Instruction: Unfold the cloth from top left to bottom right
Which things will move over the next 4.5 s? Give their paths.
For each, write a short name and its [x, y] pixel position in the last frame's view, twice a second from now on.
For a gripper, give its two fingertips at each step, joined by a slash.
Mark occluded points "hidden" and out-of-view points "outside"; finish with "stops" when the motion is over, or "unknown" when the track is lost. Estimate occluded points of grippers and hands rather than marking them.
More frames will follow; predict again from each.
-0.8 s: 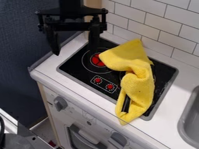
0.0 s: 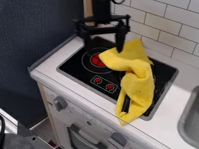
yellow cloth: [133, 78] [133, 78] [133, 79] [132, 79] [135, 81] [142, 84] [151, 85] [157, 90] [161, 92] [164, 92]
black robot gripper: [89, 53]/[119, 52] [101, 67]/[125, 65] [106, 77]/[126, 74] [109, 76]/[122, 74] [120, 70]/[126, 69] [140, 58]/[145, 60] [170, 65]/[174, 67] [187, 87]/[191, 89] [192, 79]/[197, 86] [193, 67]/[198, 77]

